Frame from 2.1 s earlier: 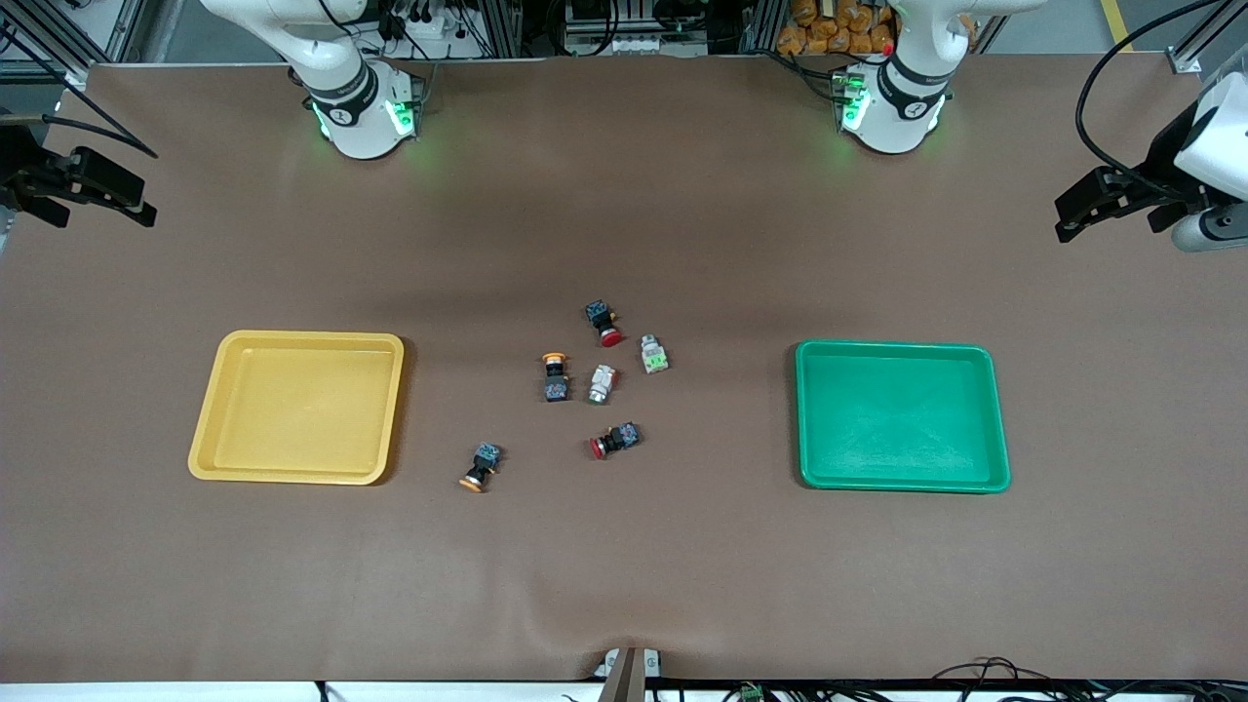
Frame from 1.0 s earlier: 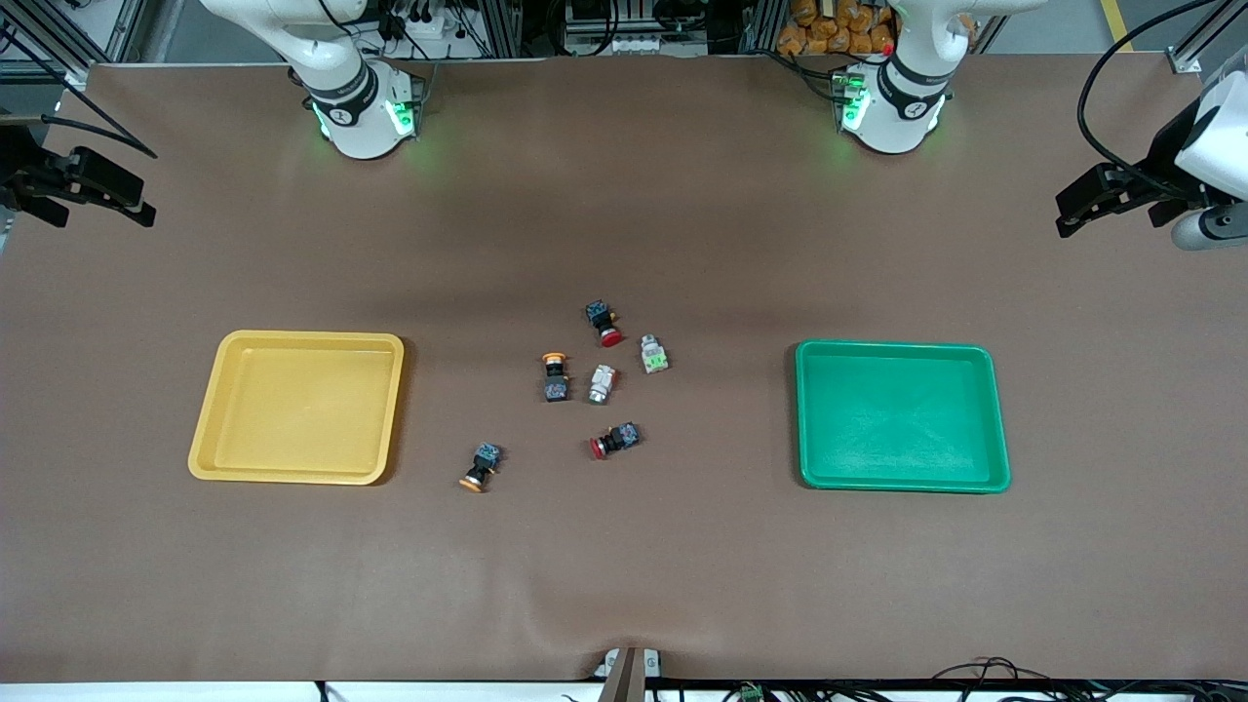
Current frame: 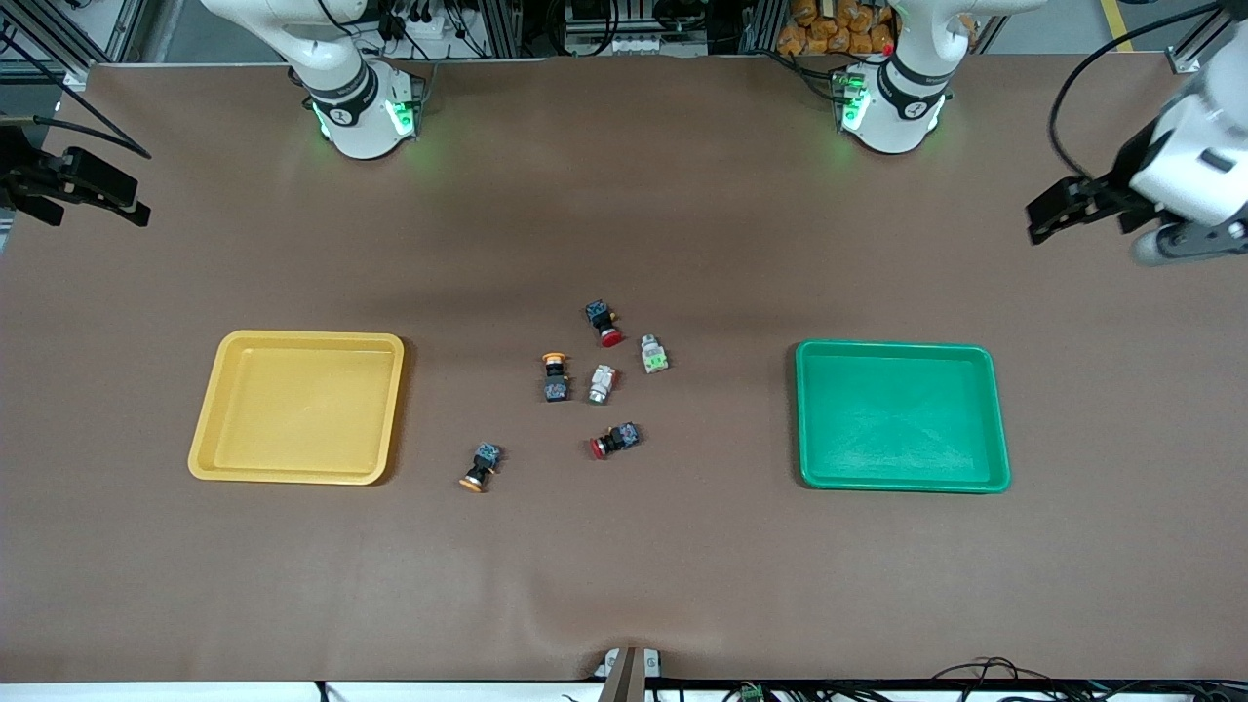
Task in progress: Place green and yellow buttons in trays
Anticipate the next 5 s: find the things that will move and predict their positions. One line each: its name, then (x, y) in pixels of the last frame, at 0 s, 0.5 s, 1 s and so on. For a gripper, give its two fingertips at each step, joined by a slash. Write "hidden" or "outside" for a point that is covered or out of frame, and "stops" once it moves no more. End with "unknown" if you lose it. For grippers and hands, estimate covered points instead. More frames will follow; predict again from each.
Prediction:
white and green button: (653, 353) (653, 353) (653, 353) (653, 353) hidden hidden hidden hidden (814, 365) (891, 390) hidden
robot's left gripper: (1036, 239)/(1119, 227) (922, 305)/(992, 289) (765, 348)/(825, 329) (668, 366)/(721, 349) (644, 370)/(692, 354) (638, 372)/(678, 357) (645, 366)/(665, 359) (690, 372)/(712, 364) (838, 380)/(862, 372) (909, 404)/(932, 397) (918, 415)/(969, 399)
robot's right gripper: (65, 218)/(145, 218) (65, 218)/(144, 218) (67, 220)/(146, 220) (76, 231)/(154, 231) (98, 264)/(172, 266) (106, 297)/(178, 300) (151, 330)/(215, 333) (216, 364)/(274, 371) (337, 432)/(387, 446) (410, 447)/(457, 463) (460, 457)/(506, 471)

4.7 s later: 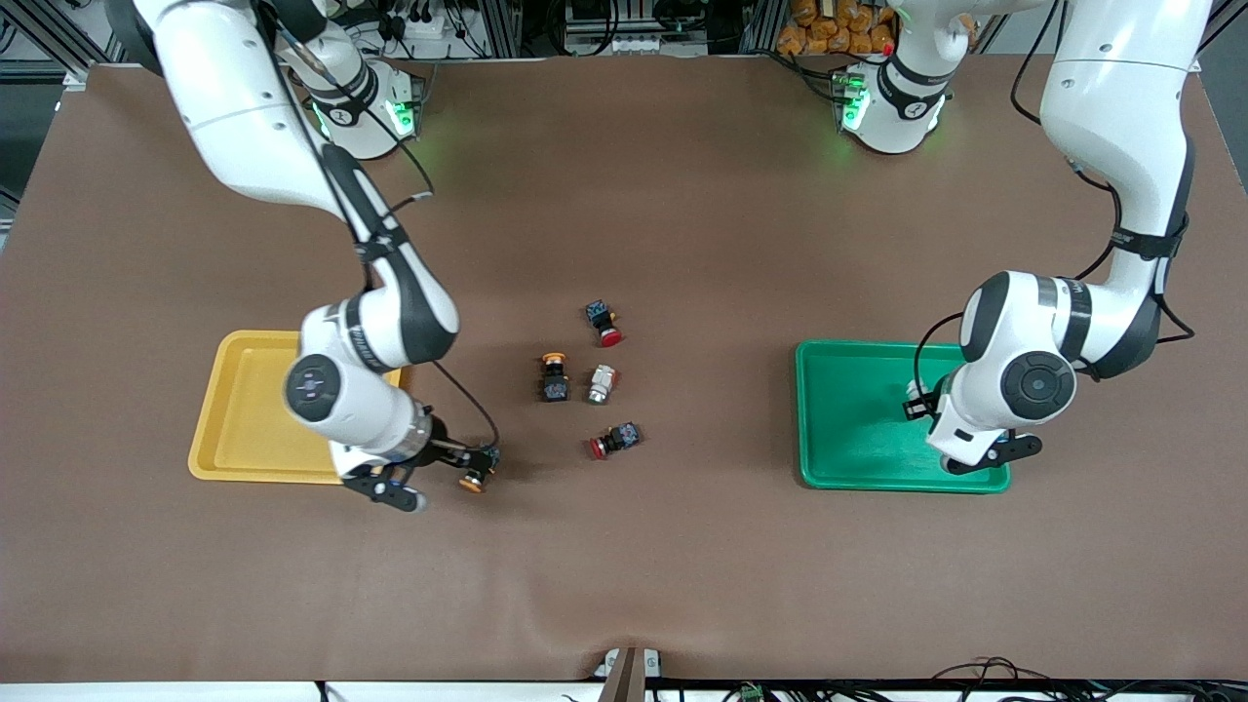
yellow-capped black button: (480, 466) (480, 466) (455, 466) (338, 442) (270, 418) (259, 409) (259, 408) (259, 408) hidden hidden hidden
robot's left gripper: (920, 408)/(950, 399) (908, 416)/(964, 400) (792, 390)/(846, 372) (674, 385)/(728, 376) (602, 386)/(655, 388) (584, 385)/(635, 393) (586, 384)/(628, 391) (591, 391)/(609, 393) (658, 417)/(679, 415) (788, 406)/(808, 401) (867, 405)/(887, 399)
robot's right gripper: (437, 450)/(483, 467) (462, 460)/(502, 471) (451, 462)/(470, 467) (313, 440)/(335, 445) (265, 422)/(285, 422) (242, 410)/(261, 409) (244, 416)/(285, 413) (277, 413)/(321, 419) (324, 407)/(371, 413) (438, 404)/(489, 408) (511, 385)/(561, 389)

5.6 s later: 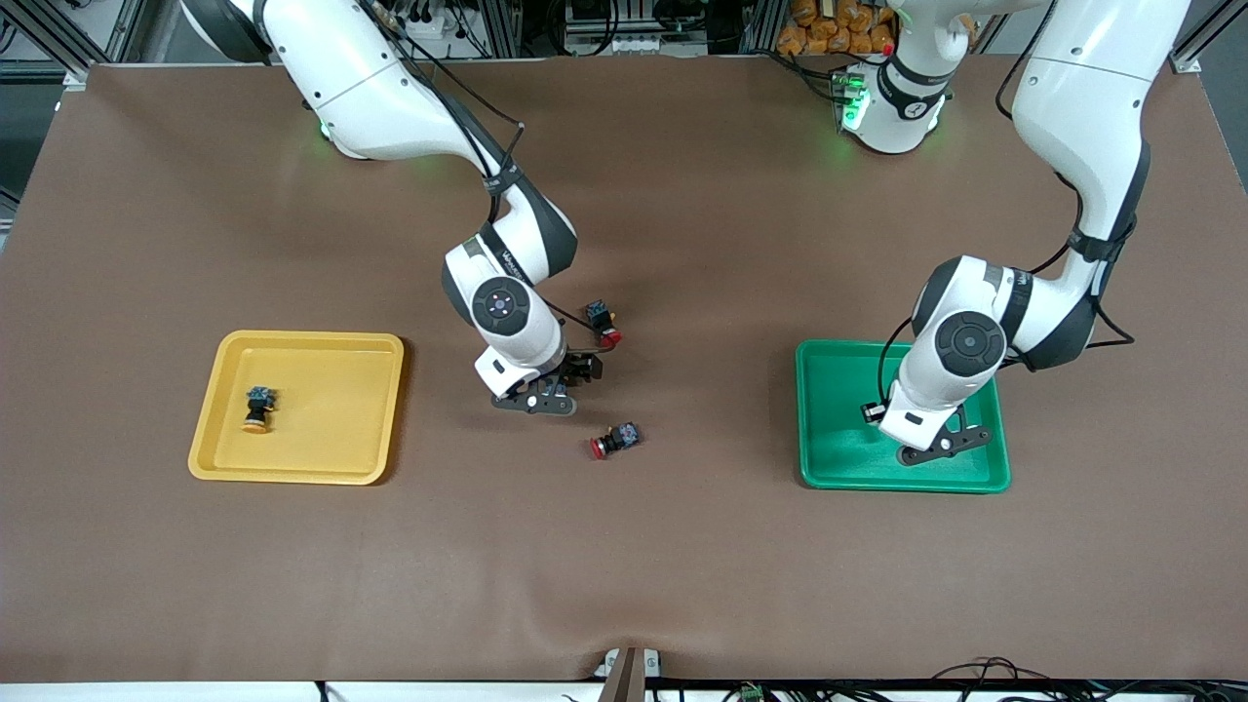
yellow-capped black button: hidden hidden (402, 419) (364, 416) (320, 411) stops
robot's left gripper: (887, 420)/(905, 415) (863, 427)/(881, 421) (851, 430)/(888, 418) (892, 421)/(949, 401) (941, 382)/(1009, 359) (1077, 358)/(1156, 334) (1105, 309)/(1195, 292) (1105, 276)/(1192, 264) (1095, 263)/(1182, 251) (1082, 264)/(1167, 253) (1083, 257)/(1169, 245)
robot's right gripper: (538, 372)/(587, 375) (540, 381)/(560, 383) (450, 414)/(472, 416) (352, 416)/(374, 419) (306, 407)/(327, 408) (284, 415)/(332, 419) (196, 446)/(256, 448) (104, 395)/(178, 396) (46, 290)/(126, 292) (62, 225)/(141, 228) (40, 231)/(126, 224)

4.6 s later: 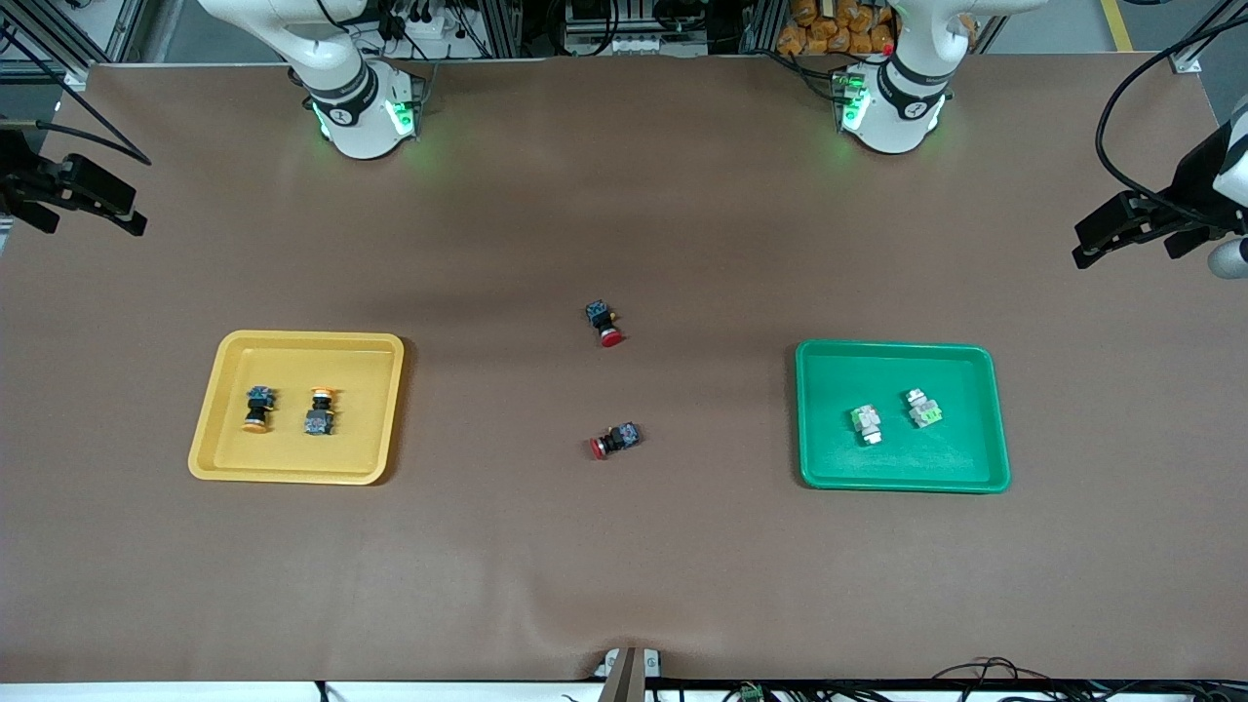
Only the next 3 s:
robot's left gripper: (1081, 264)/(1166, 253) (1084, 252)/(1170, 240) (1086, 241)/(1172, 229) (1085, 234)/(1171, 222) stops

